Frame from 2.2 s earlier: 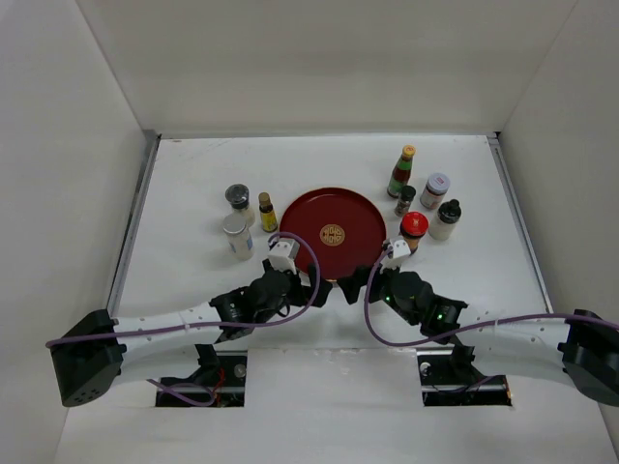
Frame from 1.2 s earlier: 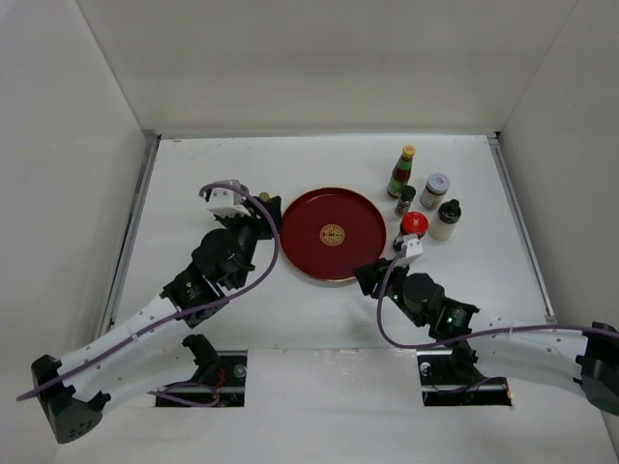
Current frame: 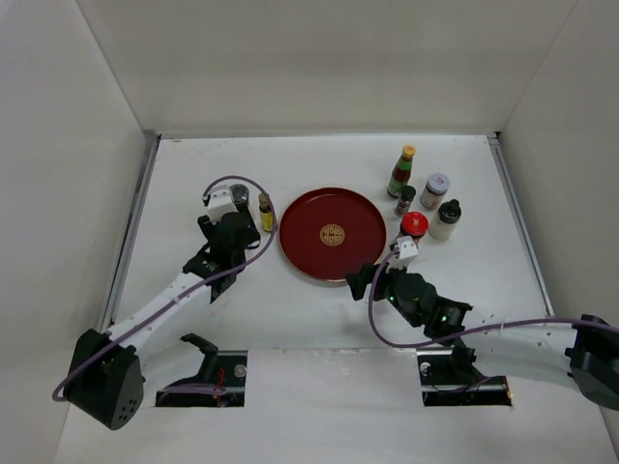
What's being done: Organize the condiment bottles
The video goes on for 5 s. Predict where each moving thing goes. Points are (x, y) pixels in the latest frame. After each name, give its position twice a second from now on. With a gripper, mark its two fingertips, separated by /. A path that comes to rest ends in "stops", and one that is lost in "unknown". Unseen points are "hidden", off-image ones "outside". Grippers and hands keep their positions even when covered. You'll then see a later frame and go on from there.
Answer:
small yellow-label bottle: (267, 212) (267, 212) (267, 212) (267, 212) hidden hidden (269, 210) (285, 205) hidden hidden (300, 212)
robot's left gripper: (226, 228)/(245, 222) (285, 202)/(305, 201) (307, 179)/(325, 178) (308, 175)/(336, 175) (267, 178)/(296, 173) (256, 204)/(277, 200) (262, 198)/(269, 196) (275, 185)/(283, 184) (297, 198)/(305, 198) (287, 194)/(314, 193) (226, 194)/(256, 184)

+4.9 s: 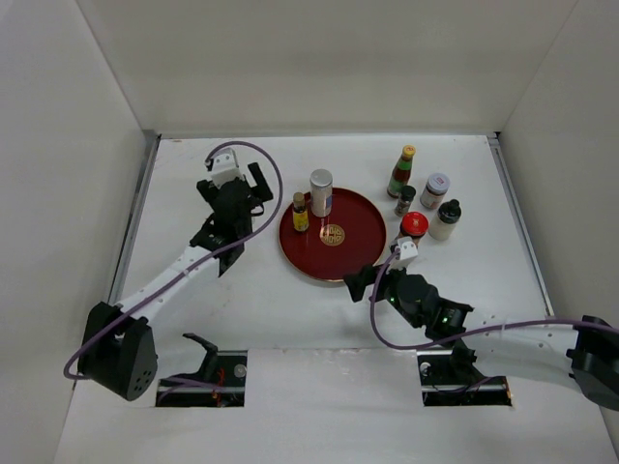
grey-topped salt grinder: hidden hidden hidden (270, 230) (299, 237) stops
red-lidded sauce jar: (411, 233) (411, 233) (411, 233) (411, 233) (411, 233) (411, 233) (411, 233) (411, 233) (410, 233) (407, 233) (381, 227)
robot's left gripper: (229, 188)/(260, 179) (225, 204)/(254, 196) (228, 202)/(246, 195) (253, 209)/(275, 207) (290, 221)/(311, 223) (291, 223)/(319, 226) (271, 213)/(305, 213) (257, 233)/(287, 228) stops
robot's right gripper: (345, 274)/(372, 267) (344, 277)/(372, 269) (344, 278)/(371, 270) (343, 279)/(370, 270) (353, 271)/(363, 268) (345, 264)/(374, 256) (394, 218)/(430, 225) (399, 221)/(433, 228) (395, 229)/(428, 235) (398, 219)/(424, 223) (391, 210)/(418, 212)

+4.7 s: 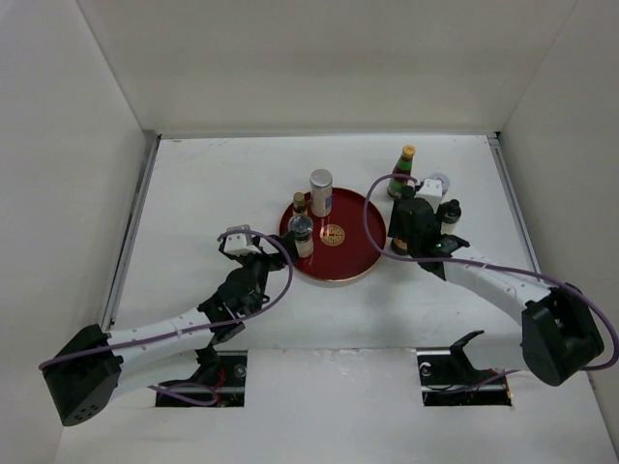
red-lidded sauce jar: (406, 233) (362, 223) (334, 217) stops
small dark pepper shaker: (404, 201) (404, 201) (404, 201) hidden (404, 201) hidden hidden hidden (327, 246) stops
robot's left gripper: (260, 235)/(290, 230) (253, 233)/(283, 226) (247, 236)/(275, 227) (249, 237)/(278, 229) (250, 237)/(279, 229) (251, 238)/(280, 230) (253, 239)/(282, 232) (248, 236)/(277, 228) (249, 236)/(277, 228) (249, 236)/(277, 228) (251, 241)/(280, 233)
robot's right gripper: (398, 220)/(424, 224) (364, 198)/(391, 198) (323, 205)/(348, 203) (325, 191)/(359, 190) (399, 184)/(429, 193) (397, 188)/(418, 193) (397, 189)/(413, 191) (332, 229)/(348, 226) (315, 241)/(339, 235) (373, 179)/(406, 184) (395, 145)/(425, 151)

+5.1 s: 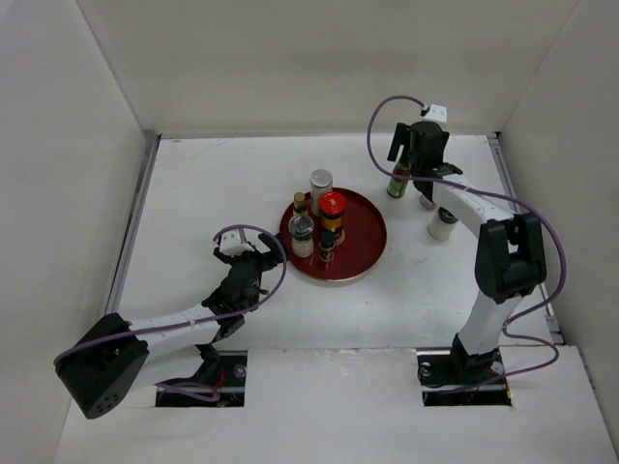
green-label sauce bottle with yellow cap: (400, 172) (400, 172) (364, 178) (359, 190) stops
white bottle with black cap: (444, 219) (444, 219) (444, 219) (444, 219) (444, 219) (444, 219) hidden hidden (369, 219) stops
robot's right gripper: (397, 147)/(425, 152) (400, 156)/(414, 157) (360, 155)/(375, 155) (349, 172)/(373, 171) (409, 165)/(443, 176) (436, 203)/(467, 217) (437, 207)/(458, 217) (420, 198)/(444, 207) (361, 209)/(385, 211) (365, 197)/(397, 200) (419, 178)/(448, 191)

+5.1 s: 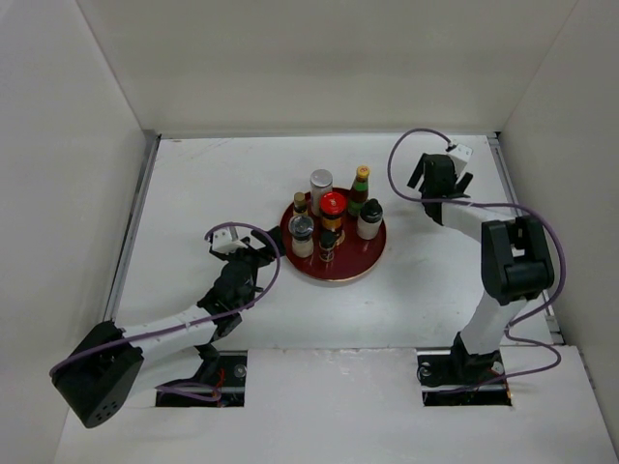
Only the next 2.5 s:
short white-lidded jar: hidden (432, 189) hidden (355, 247) stops
robot's left gripper: (248, 236)/(276, 227) (247, 238)/(275, 228) (245, 236)/(273, 225) (236, 238)/(263, 225) (236, 239)/(264, 226) (232, 242)/(260, 227)
robot's right gripper: (422, 177)/(450, 190) (427, 179)/(447, 188) (401, 201)/(426, 207) (345, 236)/(369, 234) (346, 217)/(378, 217) (435, 216)/(456, 237)

